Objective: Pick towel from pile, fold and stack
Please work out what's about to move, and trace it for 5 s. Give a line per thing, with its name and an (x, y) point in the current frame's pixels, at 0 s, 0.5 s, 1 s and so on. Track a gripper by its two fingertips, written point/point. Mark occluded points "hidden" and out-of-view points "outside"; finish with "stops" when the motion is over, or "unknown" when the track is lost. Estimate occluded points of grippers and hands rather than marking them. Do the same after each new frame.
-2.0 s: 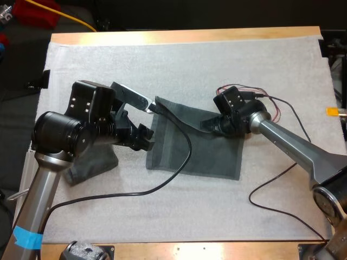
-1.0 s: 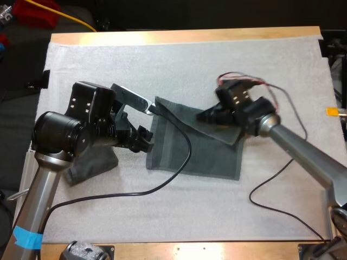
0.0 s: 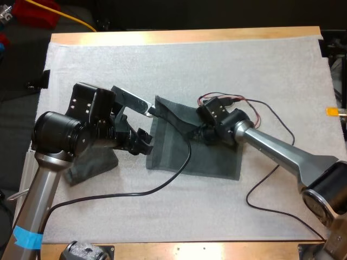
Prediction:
robot's left gripper: (130, 127)/(154, 134) (130, 127)/(154, 135) (130, 127)/(154, 135) (130, 127)/(154, 135) (128, 133)/(152, 141) (116, 162)/(140, 170) (112, 175)/(137, 182) (115, 176)/(140, 183) (115, 176)/(140, 183) (117, 175)/(142, 183) (126, 164)/(150, 170)
robot's right gripper: (207, 130)/(207, 130) (219, 113)/(220, 113) (241, 83)/(241, 83) (238, 91)/(260, 85) (246, 131)/(268, 123) (250, 156)/(273, 152) (244, 175)/(264, 176) (239, 173)/(257, 178) (229, 170)/(244, 176) (233, 172)/(239, 174) (240, 180)/(240, 180)

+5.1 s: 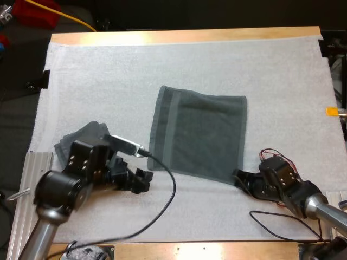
dark gray towel: (198, 135) (201, 136) (201, 136) (201, 136) (201, 136) (202, 137) (202, 138) (205, 149) (206, 154) (206, 156) (206, 157)
robot's left gripper: (130, 167)/(154, 172) (147, 159)/(168, 161) (155, 166)/(175, 166) (158, 165)/(178, 164) (161, 168)/(180, 166) (167, 170)/(180, 167) (172, 169)/(172, 169) (177, 187)/(178, 187) (185, 214)/(185, 214) (190, 200)/(191, 200) (185, 176)/(185, 176)
robot's right gripper: (241, 182)/(242, 182) (247, 181)/(248, 181) (247, 182)/(248, 182) (247, 182)/(248, 182) (248, 182)/(248, 182) (248, 182)/(248, 182) (247, 181)/(247, 180) (255, 179)/(256, 179) (264, 194)/(265, 194) (253, 181)/(254, 181) (238, 167)/(239, 167)

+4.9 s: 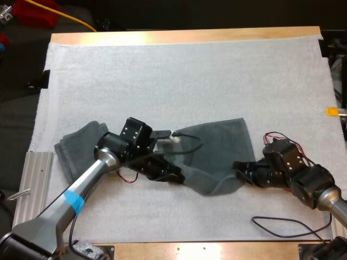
dark gray towel: (206, 158) (205, 154) (207, 149) (205, 146) stops
robot's left gripper: (186, 179)/(186, 179) (186, 174)/(187, 173) (179, 157)/(180, 156) (171, 147)/(171, 147) (169, 148)/(174, 138) (171, 146)/(176, 131) (167, 131)/(173, 121) (176, 146)/(189, 142) (160, 158)/(180, 161) (145, 159)/(167, 164) (144, 159)/(166, 164)
robot's right gripper: (241, 170)/(242, 170) (240, 153)/(241, 153) (243, 138)/(244, 138) (245, 129)/(245, 129) (243, 124)/(243, 125) (234, 109)/(245, 115) (230, 117)/(242, 120) (237, 137)/(253, 136) (250, 153)/(269, 149) (255, 159)/(275, 155) (256, 156)/(275, 152)

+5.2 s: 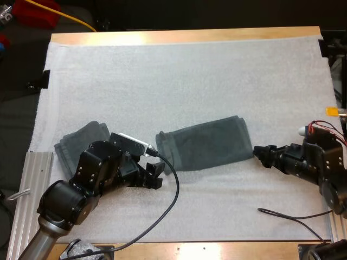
robot's left gripper: (144, 159)/(166, 164) (162, 162)/(182, 166) (185, 163)/(204, 167) (181, 168)/(200, 172) (165, 170)/(186, 176) (151, 167)/(172, 174) (141, 159)/(164, 166) (130, 156)/(155, 163) (141, 159)/(164, 168) (146, 156)/(168, 164) (146, 155)/(168, 164)
robot's right gripper: (257, 151)/(277, 147) (250, 152)/(269, 149) (250, 153)/(269, 149) (250, 153)/(269, 150) (250, 153)/(269, 150) (250, 153)/(269, 150) (250, 154)/(269, 150) (253, 152)/(273, 149) (261, 148)/(283, 144) (268, 134)/(288, 132) (253, 136)/(268, 136)

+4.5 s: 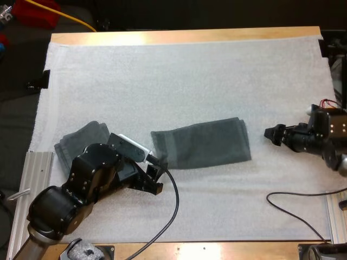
dark gray towel: (202, 145) (202, 145) (202, 145) (204, 146) (213, 147) (225, 148) (237, 149) (230, 149) (222, 149) (218, 152) (214, 153)
robot's left gripper: (146, 156)/(168, 164) (146, 155)/(168, 164) (146, 155)/(169, 164) (146, 155)/(169, 164) (152, 159)/(173, 168) (154, 162)/(175, 171) stops
robot's right gripper: (268, 134)/(288, 132) (253, 136)/(268, 136) (241, 138)/(255, 139) (237, 142)/(246, 143) (269, 143)/(270, 143) (295, 140)/(296, 140) (264, 143)/(265, 143) (234, 140)/(235, 140) (211, 147)/(212, 147) (203, 153)/(206, 153) (182, 159)/(195, 157)

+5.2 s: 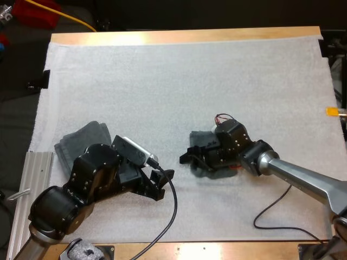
dark gray towel: (214, 154) (214, 153) (214, 153) (214, 153) (214, 153) (214, 153) (214, 153) (214, 153) (211, 148) (207, 142) (205, 138)
robot's left gripper: (155, 163)/(175, 173) (155, 163)/(175, 172) (158, 160)/(178, 169) (173, 152)/(195, 159) (184, 147)/(206, 150) (186, 148)/(205, 144) (192, 157)/(209, 150) (201, 160)/(217, 152) (212, 161)/(229, 152) (221, 157)/(222, 156) (186, 131)/(187, 131)
robot's right gripper: (183, 158)/(196, 157) (199, 150)/(216, 143) (221, 155)/(240, 146) (234, 160)/(254, 149) (236, 163)/(256, 153) stops

